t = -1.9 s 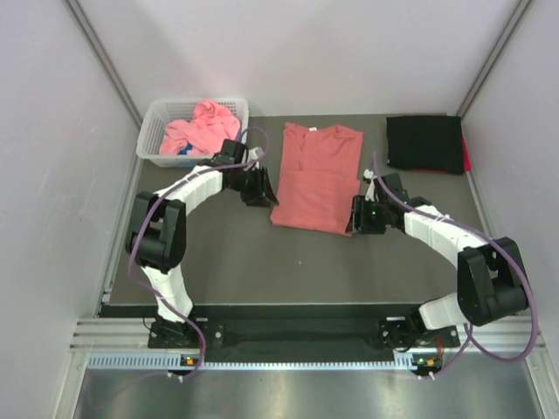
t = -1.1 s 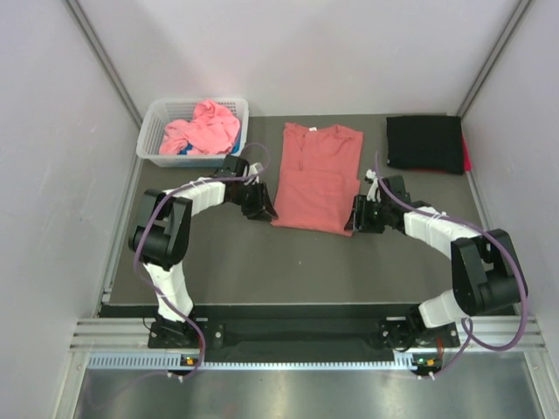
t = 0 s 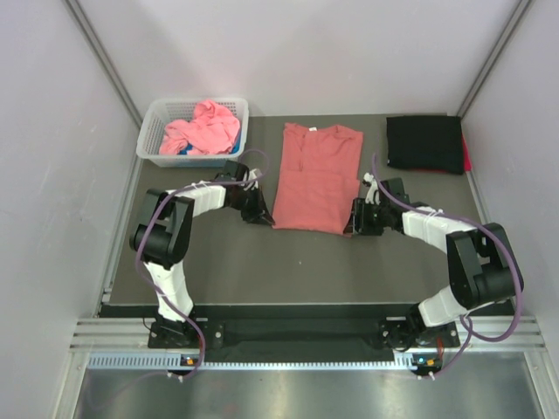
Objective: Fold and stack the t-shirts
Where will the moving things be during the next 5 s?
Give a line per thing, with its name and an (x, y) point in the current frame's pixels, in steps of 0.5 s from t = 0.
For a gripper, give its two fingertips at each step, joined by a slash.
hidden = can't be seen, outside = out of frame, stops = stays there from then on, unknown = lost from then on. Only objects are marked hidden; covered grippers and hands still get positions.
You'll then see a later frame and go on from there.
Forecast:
coral t-shirt: (317, 181) (317, 182) (316, 194) (313, 201) (313, 201) (313, 201) (314, 203) (314, 197) (314, 185) (314, 175) (311, 168)
robot's left gripper: (274, 223)/(274, 223) (275, 228)/(275, 228) (273, 247)/(273, 247) (267, 257)/(272, 255) (268, 258)/(275, 254) (274, 258)/(274, 258) (271, 257)/(271, 257) (272, 241)/(272, 241) (275, 202)/(275, 202) (275, 149)/(275, 149) (274, 137)/(274, 137)
robot's right gripper: (345, 231)/(356, 232) (350, 235)/(350, 235) (358, 248)/(358, 248) (356, 258)/(363, 260) (350, 255)/(358, 257) (353, 255)/(353, 255) (358, 256)/(358, 256) (362, 247)/(362, 247) (362, 208)/(362, 208) (354, 158)/(354, 158) (343, 146)/(343, 146)

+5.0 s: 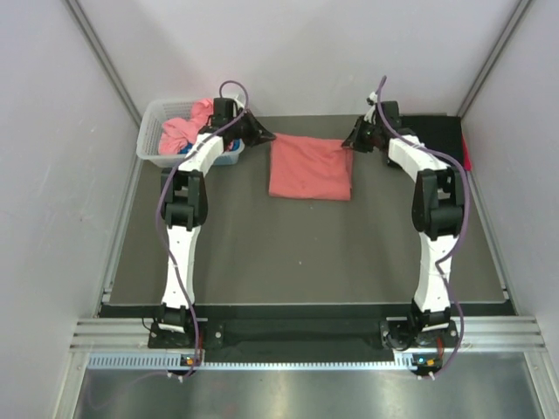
coral t-shirt: (311, 168) (308, 167) (307, 167) (308, 167) (308, 168) (322, 186) (329, 196) (328, 196) (323, 200) (317, 207) (314, 209)
robot's left gripper: (274, 137)/(274, 137) (272, 132)/(275, 129) (264, 117)/(267, 115) (266, 182)/(271, 180) (250, 190)/(256, 188) (265, 214)/(273, 212) (270, 209)/(279, 208) (282, 201)/(282, 201) (276, 231)/(276, 231) (266, 191)/(275, 189) (266, 181)/(273, 180)
robot's right gripper: (343, 146)/(343, 146) (338, 143)/(348, 147) (342, 164)/(354, 167) (340, 187)/(347, 188) (339, 191)/(339, 191) (352, 230)/(355, 231) (359, 228)/(372, 231) (361, 225)/(375, 229) (356, 211)/(370, 212) (340, 188)/(353, 187) (342, 184)/(345, 184)

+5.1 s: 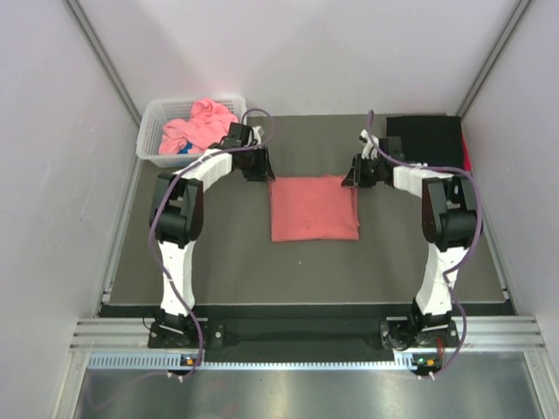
robot's left gripper: (267, 180)/(274, 178) (263, 174)/(270, 173) (283, 173)/(283, 173) (282, 181)/(282, 181) (272, 168)/(272, 168) (278, 175)/(278, 175) (272, 192)/(272, 192) (273, 213)/(274, 213) (274, 216)/(275, 216) (275, 213)/(275, 213) (271, 206)/(271, 206)
robot's right gripper: (343, 184)/(345, 184) (342, 182)/(347, 183) (349, 166)/(349, 166) (332, 185)/(332, 185) (334, 175)/(334, 175) (307, 219)/(307, 219) (317, 202)/(326, 204) (344, 182)/(361, 184) (340, 183)/(357, 182) (338, 185)/(351, 184) (346, 187)/(346, 187)

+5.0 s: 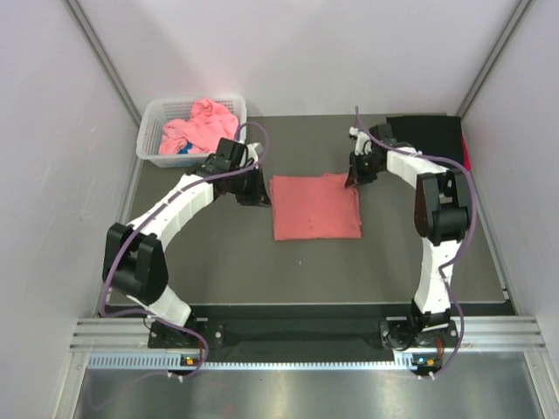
coral t-shirt: (316, 207) (338, 187) (372, 162) (407, 145) (420, 136) stops
robot's left gripper: (271, 205)/(271, 205) (261, 193)/(261, 193) (256, 191)/(256, 191) (255, 192)/(255, 192) (255, 194)/(255, 194) (255, 195)/(255, 195) (255, 195)/(255, 195) (256, 196)/(256, 196) (256, 198)/(256, 198) (259, 190)/(259, 190) (244, 148)/(261, 147)
robot's right gripper: (346, 186)/(346, 186) (362, 161)/(362, 161) (392, 129)/(392, 129) (432, 113)/(432, 113) (457, 108)/(458, 108) (456, 115)/(457, 115) (443, 120)/(459, 123) (406, 115)/(409, 115) (384, 157)/(386, 157) (387, 142)/(395, 144) (389, 158)/(417, 163)

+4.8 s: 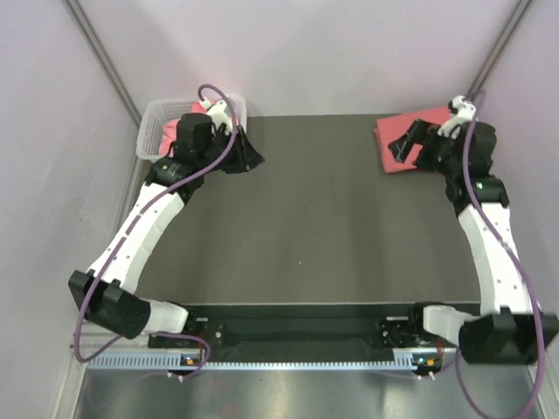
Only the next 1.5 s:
robot's left gripper: (257, 159)/(263, 158) (227, 151)/(252, 151) (238, 162)/(262, 162) (239, 162)/(263, 163)
robot's right gripper: (390, 145)/(418, 151) (394, 176)/(422, 179) (399, 175)/(428, 180) (402, 175)/(431, 181)

